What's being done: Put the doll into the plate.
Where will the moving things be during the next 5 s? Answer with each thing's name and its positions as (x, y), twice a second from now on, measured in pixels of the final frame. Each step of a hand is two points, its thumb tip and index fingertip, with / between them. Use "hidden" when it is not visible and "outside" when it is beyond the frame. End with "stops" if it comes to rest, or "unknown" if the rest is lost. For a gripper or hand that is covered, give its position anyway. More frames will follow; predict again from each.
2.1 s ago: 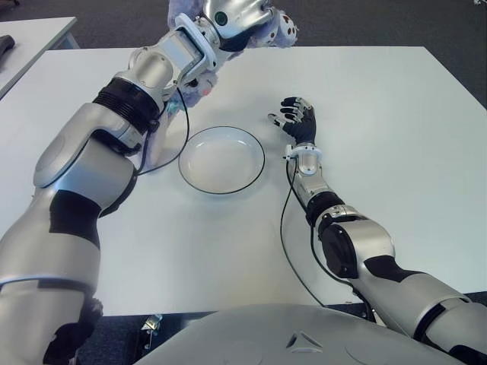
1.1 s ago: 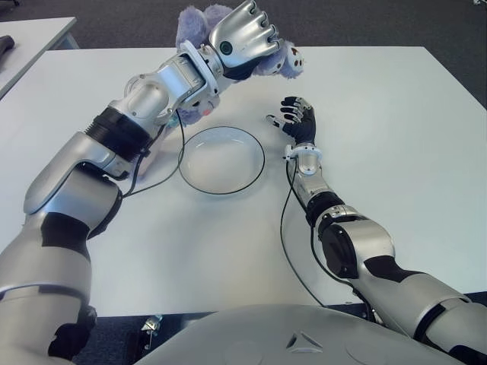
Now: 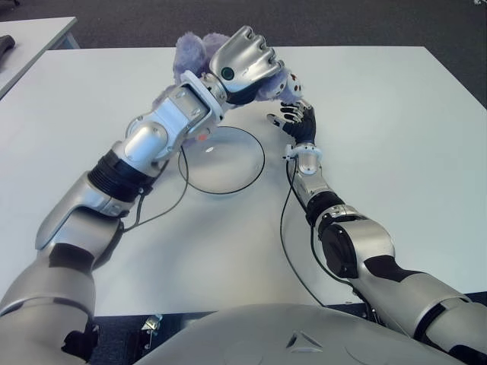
purple plush bunny doll: (205, 97) (210, 108) (207, 119) (202, 128) (197, 135) (191, 141) (186, 147) (186, 149) (187, 151) (185, 151) (182, 151)
white plate with dark rim: (221, 160) (221, 160) (221, 160) (221, 160) (216, 161) (209, 161) (202, 161) (201, 161) (201, 161) (199, 161) (196, 159)
left robot hand: (267, 86)/(281, 70) (275, 94)/(291, 75) (274, 103)/(289, 84) (270, 110)/(283, 91) (266, 114)/(276, 94) (262, 118)/(269, 96) (257, 121)/(262, 99) (264, 121)/(265, 94) (275, 120)/(271, 87) (292, 130)/(277, 85) (296, 133)/(279, 89)
right robot hand: (267, 116)/(282, 103) (267, 116)/(282, 103) (271, 115)/(282, 103) (273, 115)/(282, 104) (274, 116)/(282, 104) (273, 116)/(281, 104) (273, 116)/(281, 104) (279, 115)/(284, 99) (287, 113)/(287, 94) (282, 109)/(273, 89) (274, 110)/(269, 92)

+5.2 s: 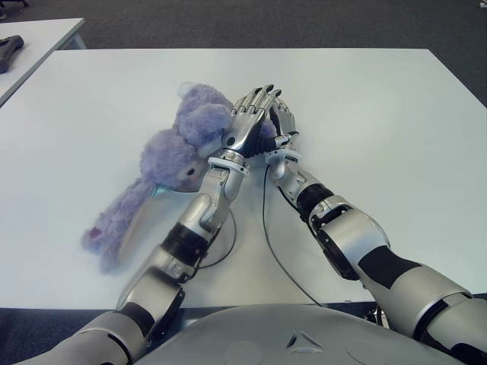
left robot hand: (298, 134)/(280, 90) (299, 135)/(282, 92) (301, 135)/(284, 94) (305, 135)/(287, 93) (310, 136)/(292, 94) (316, 122)/(300, 75) (323, 107)/(308, 55) (330, 93)/(317, 36) (313, 76)/(296, 13) (303, 49)/(283, 8) (293, 21)/(271, 3)
right robot hand: (271, 110)/(268, 93) (270, 109)/(269, 91) (270, 107)/(266, 81) (272, 107)/(275, 81) (272, 109)/(274, 89) (275, 110)/(277, 91) (277, 110)/(280, 93) (279, 110)/(283, 95) (285, 109)/(287, 95) (283, 109)/(284, 96) (281, 109)/(282, 97)

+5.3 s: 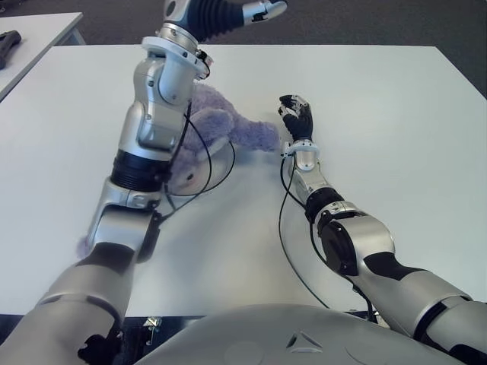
left robot hand: (287, 5)/(263, 0) (280, 0)/(253, 0) outside outside outside outside outside (11, 2)/(0, 2) (54, 32)/(42, 26) (98, 67)/(93, 63) (124, 91)/(129, 99)

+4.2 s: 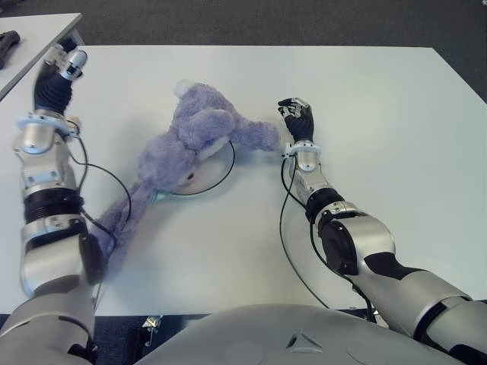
purple plush bunny doll: (181, 154) (184, 154) (190, 154) (198, 153) (206, 152) (212, 151) (218, 150) (222, 150) (225, 150) (228, 150) (230, 150)
white plate with dark rim: (191, 161) (191, 161) (194, 161) (202, 159) (211, 157) (217, 156) (224, 156) (230, 155) (234, 155) (236, 155) (239, 155)
left robot hand: (83, 52)/(71, 41) (109, 77)/(107, 77) (130, 91)/(136, 98) (146, 89)/(153, 96) (161, 88)/(170, 94) (169, 87)/(179, 92) (175, 87)/(184, 90) (182, 88)/(187, 86) (187, 90)/(189, 84) (192, 91)/(192, 84) (198, 92)/(195, 84)

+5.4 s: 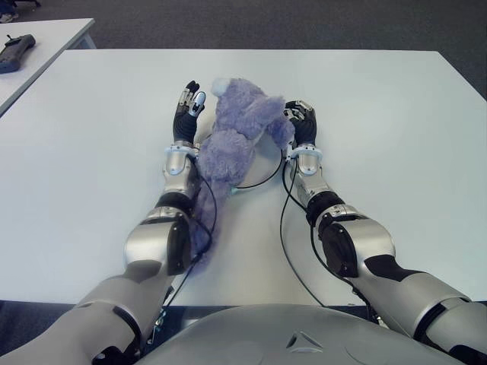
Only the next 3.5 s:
purple plush bunny doll: (232, 150) (228, 150) (224, 150) stops
white plate with dark rim: (240, 155) (235, 155) (230, 155) stops
left robot hand: (202, 93)/(197, 84) (196, 93)/(183, 81) (189, 94)/(168, 79) (176, 94)/(154, 79) (162, 93)/(139, 81) (158, 92)/(136, 81) stops

